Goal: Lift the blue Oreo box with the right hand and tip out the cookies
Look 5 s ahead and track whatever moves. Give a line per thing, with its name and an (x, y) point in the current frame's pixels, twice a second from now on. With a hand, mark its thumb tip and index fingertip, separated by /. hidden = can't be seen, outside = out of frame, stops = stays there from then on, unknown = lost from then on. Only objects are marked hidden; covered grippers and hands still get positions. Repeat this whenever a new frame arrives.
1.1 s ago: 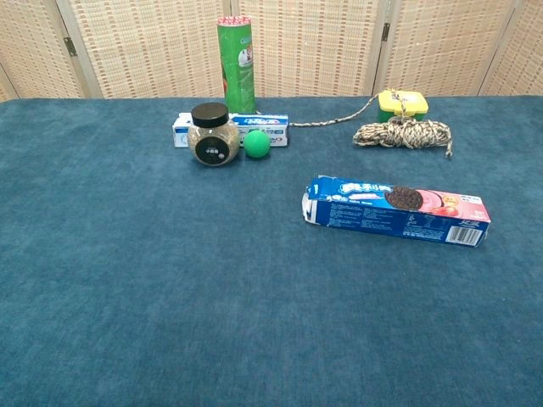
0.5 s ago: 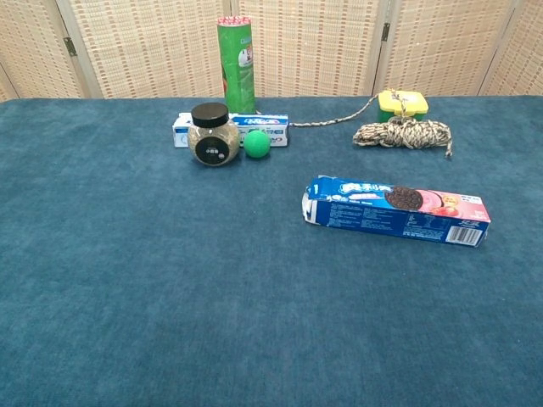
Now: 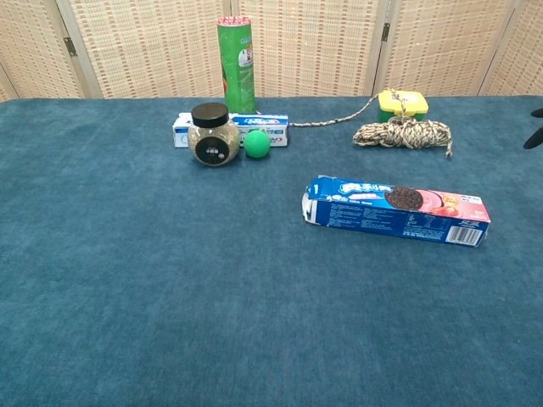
blue Oreo box: (396, 211) (396, 211) (396, 211) (400, 207) (426, 197) (475, 176) (519, 138) (535, 97) (534, 64) (495, 55) (443, 135)
blue cookie packet with black stripe: hidden hidden hidden hidden hidden hidden hidden (465, 171) (479, 194) (501, 231) (501, 231)
right robot hand: (541, 208)/(524, 148) (493, 232)/(466, 177) (476, 232)/(458, 191) (467, 226)/(462, 192) (501, 203)/(484, 169) (541, 163)/(536, 124) outside outside outside outside (497, 175)/(488, 138)

